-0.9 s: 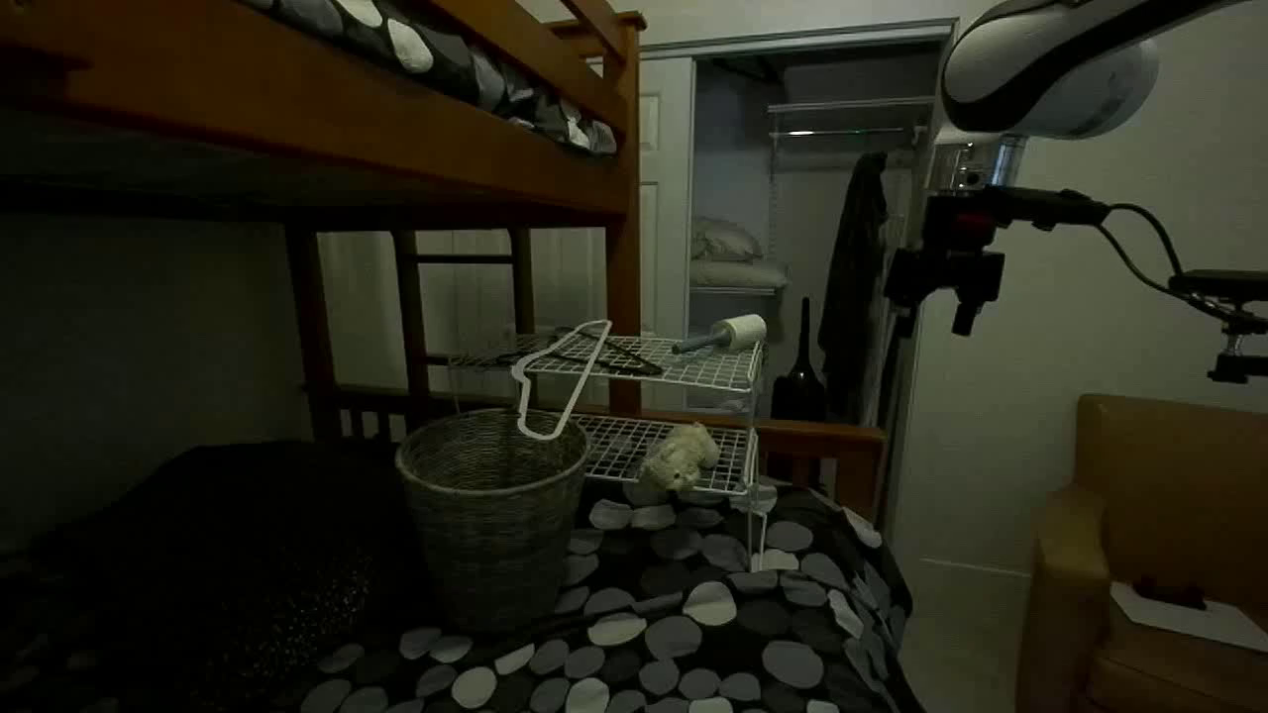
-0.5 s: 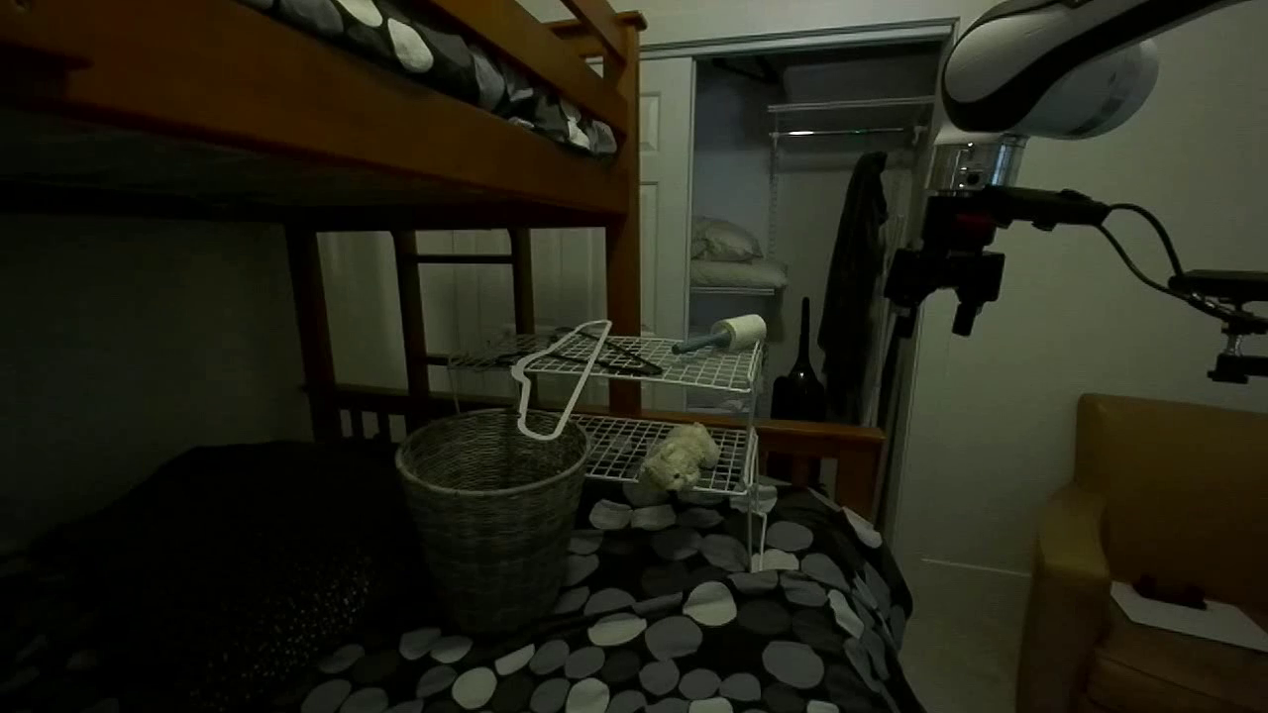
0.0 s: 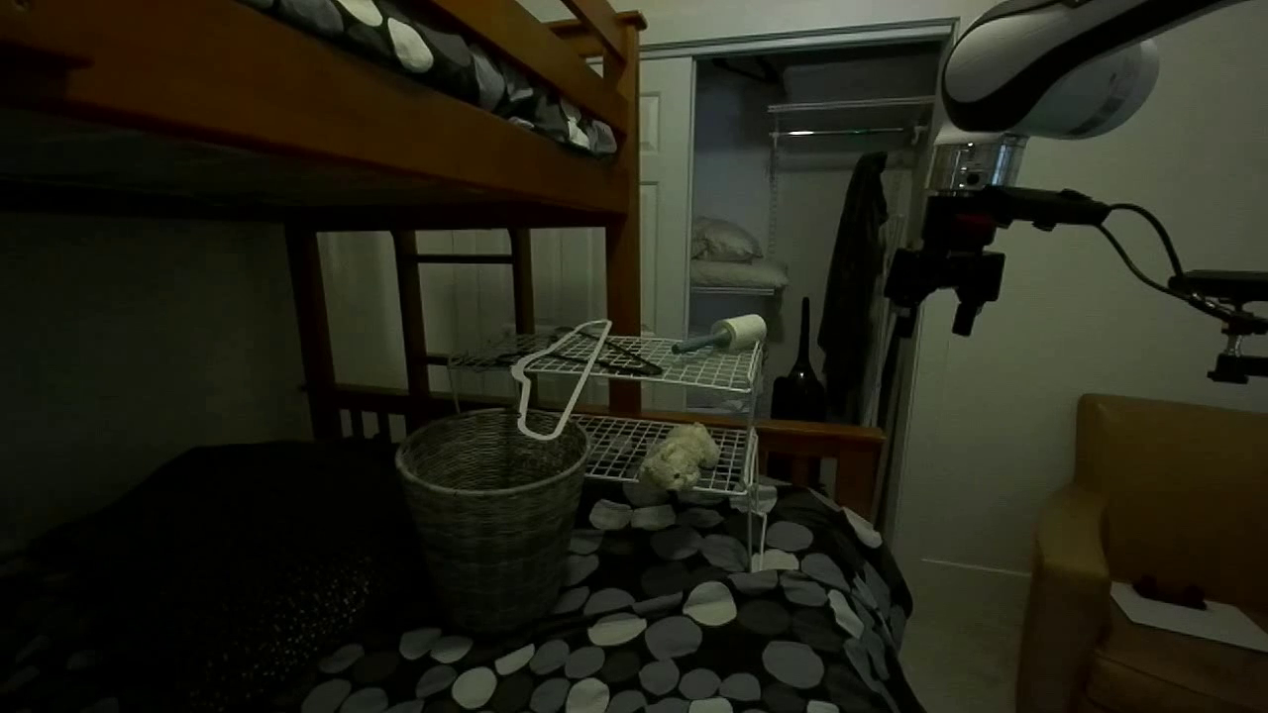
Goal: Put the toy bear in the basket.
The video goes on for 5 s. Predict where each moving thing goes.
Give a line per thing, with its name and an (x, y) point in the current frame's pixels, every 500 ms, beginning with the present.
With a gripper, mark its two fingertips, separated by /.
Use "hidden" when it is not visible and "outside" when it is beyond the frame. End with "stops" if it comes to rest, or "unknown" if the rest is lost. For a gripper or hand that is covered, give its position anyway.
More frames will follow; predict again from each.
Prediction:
gripper: (959, 336)/(906, 339) (903, 337)/(845, 334) (811, 377)/(751, 368) (808, 380)/(748, 371) (779, 417)/(721, 410) (706, 436)/(651, 425) (695, 439)/(642, 428) (698, 456)/(647, 444) (699, 475)/(652, 463) (684, 471)/(664, 466) (671, 459)/(660, 457)

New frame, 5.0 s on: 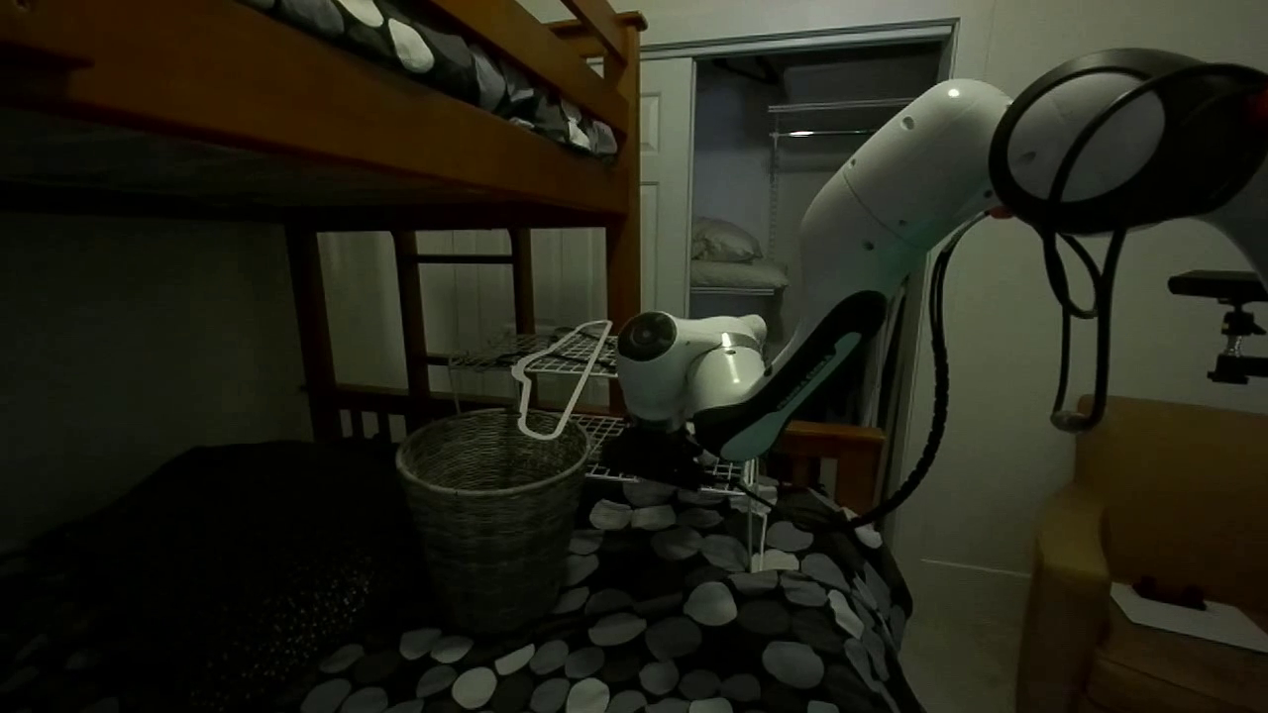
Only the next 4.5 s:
cream plush toy bear: hidden (625, 437) (612, 463) (604, 338) (545, 327) (485, 350) (473, 398) (466, 430) hidden hidden
gripper: (671, 459)/(660, 457) (609, 418)/(598, 413) (613, 450)/(601, 445) (617, 326)/(604, 322) (567, 306)/(556, 301) (505, 340)/(495, 335) (484, 379)/(474, 373) (497, 386)/(464, 364) (525, 382)/(476, 354) (635, 373)/(584, 343)

